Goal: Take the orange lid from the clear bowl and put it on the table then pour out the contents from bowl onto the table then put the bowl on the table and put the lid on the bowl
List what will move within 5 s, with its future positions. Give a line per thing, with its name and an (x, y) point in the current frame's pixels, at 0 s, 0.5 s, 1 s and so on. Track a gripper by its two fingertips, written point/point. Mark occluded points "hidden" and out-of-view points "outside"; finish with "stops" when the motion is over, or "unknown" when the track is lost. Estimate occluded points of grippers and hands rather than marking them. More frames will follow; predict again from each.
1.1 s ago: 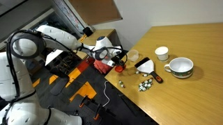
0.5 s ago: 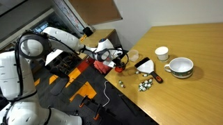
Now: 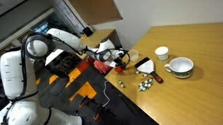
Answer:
orange lid: (120, 68) (120, 68) (120, 68) (120, 68) (118, 61) (121, 57) (125, 53) (127, 53) (128, 53) stops
gripper: (125, 69)/(122, 68) (126, 69)/(123, 68) (125, 69)/(124, 68) (124, 68)/(124, 68) (123, 62)/(122, 62) (124, 54)/(123, 54) (129, 53)/(128, 53) (132, 53)/(131, 53) (132, 54)/(131, 53) stops

